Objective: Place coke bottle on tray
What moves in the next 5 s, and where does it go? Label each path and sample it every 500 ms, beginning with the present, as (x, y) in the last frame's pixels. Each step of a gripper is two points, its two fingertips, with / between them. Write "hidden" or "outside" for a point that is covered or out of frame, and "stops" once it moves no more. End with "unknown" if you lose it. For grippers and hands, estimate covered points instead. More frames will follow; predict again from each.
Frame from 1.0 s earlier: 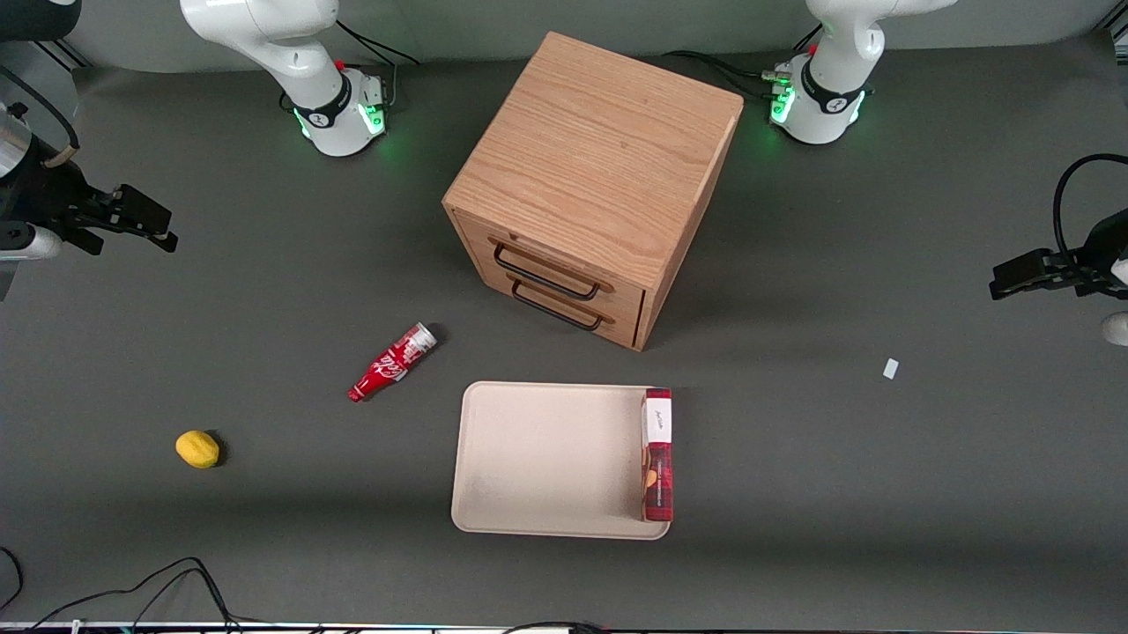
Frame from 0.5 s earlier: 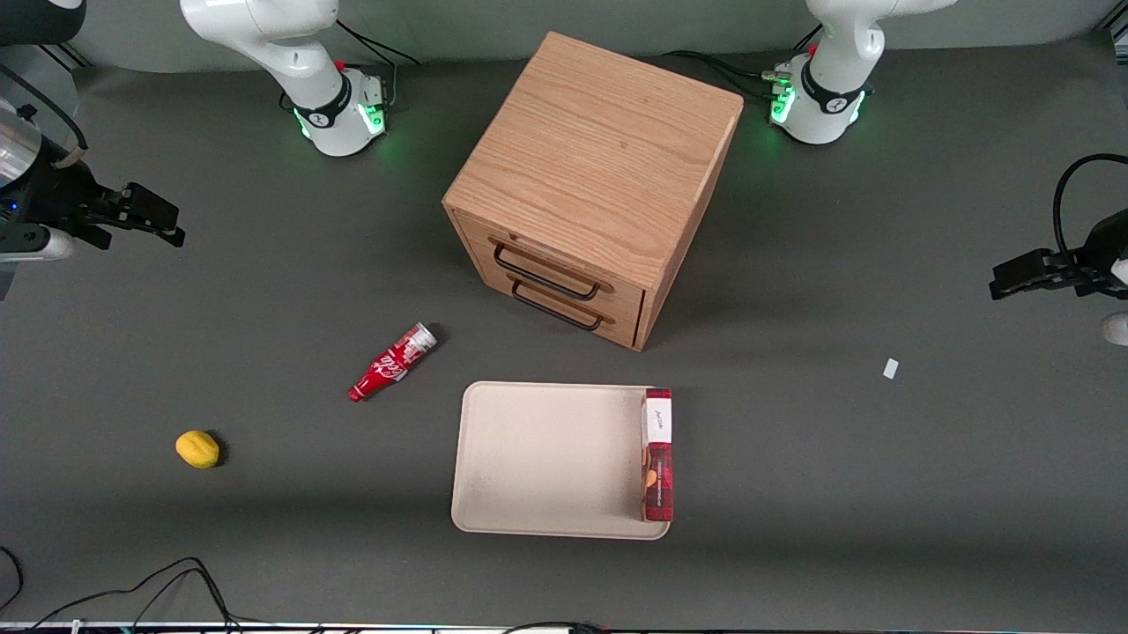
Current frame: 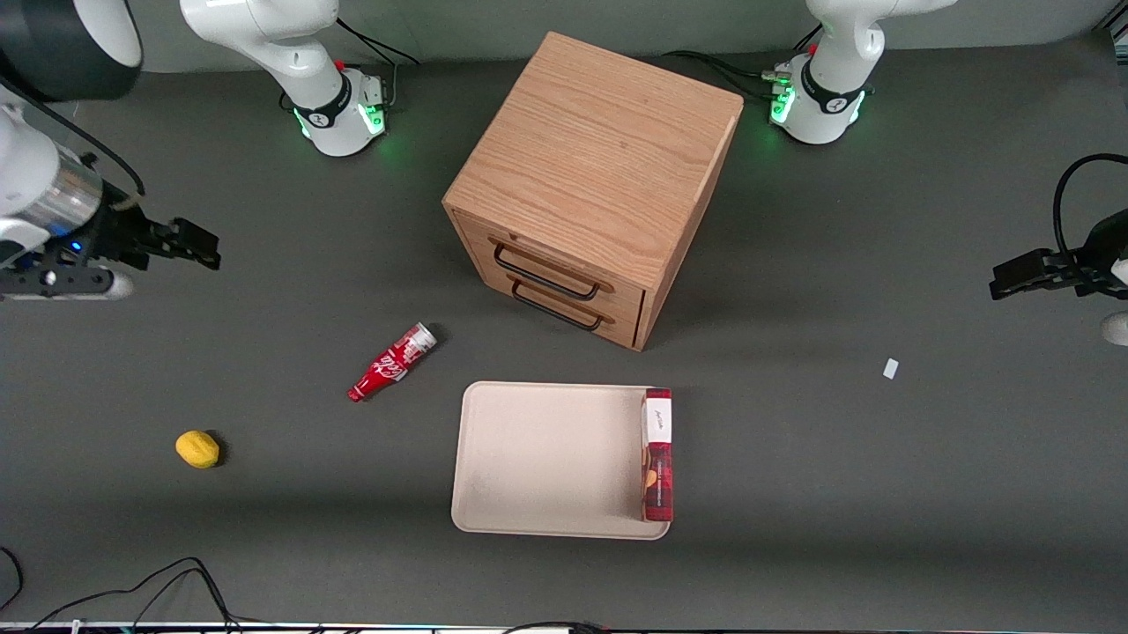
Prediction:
red coke bottle: (395, 361) (395, 361) (395, 361) (395, 361) (395, 361) (395, 361) (394, 363) (367, 375) (359, 385) (413, 428) (466, 468)
gripper: (153, 266)/(218, 266) (262, 295)/(316, 311) (331, 300)/(371, 327) (362, 322)/(394, 351) (368, 348)/(397, 377) (379, 356)/(404, 382) (384, 366)/(400, 382) (347, 380)/(369, 397) (335, 388)/(367, 399) (419, 452)/(453, 453) (455, 480)/(484, 479)

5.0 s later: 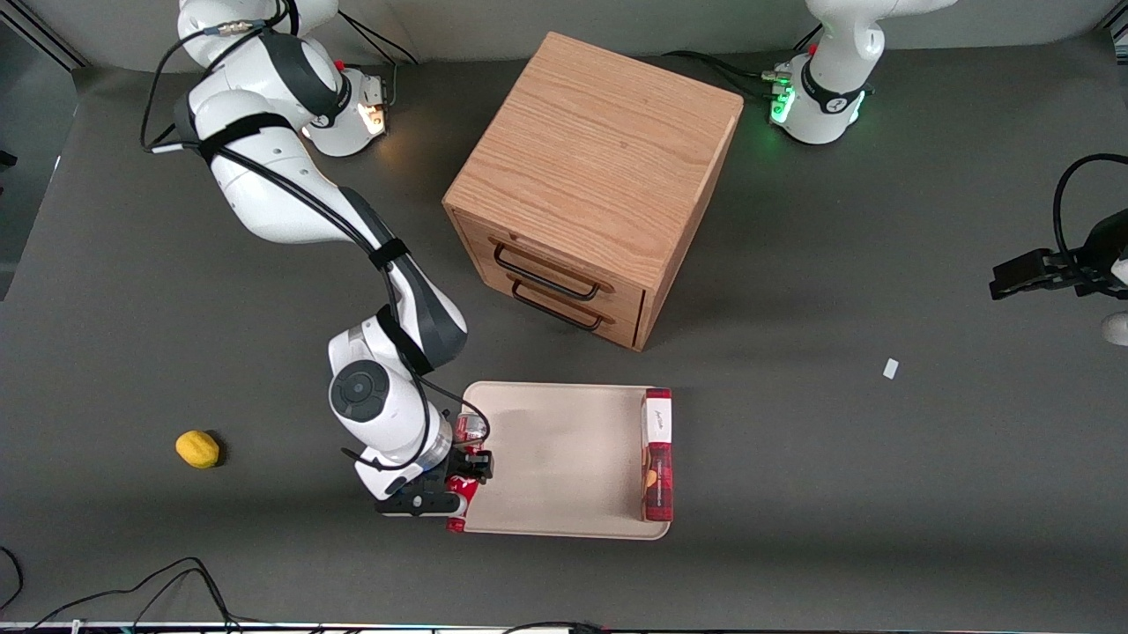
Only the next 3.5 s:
red coke bottle: (465, 468) (476, 466) (486, 464) (492, 463) stops
gripper: (454, 480)/(484, 480) (472, 470)/(500, 471) (465, 470)/(507, 472) (463, 474)/(508, 476) (425, 483)/(477, 485) (305, 422)/(364, 419) (205, 307)/(262, 308) (164, 226)/(223, 228)

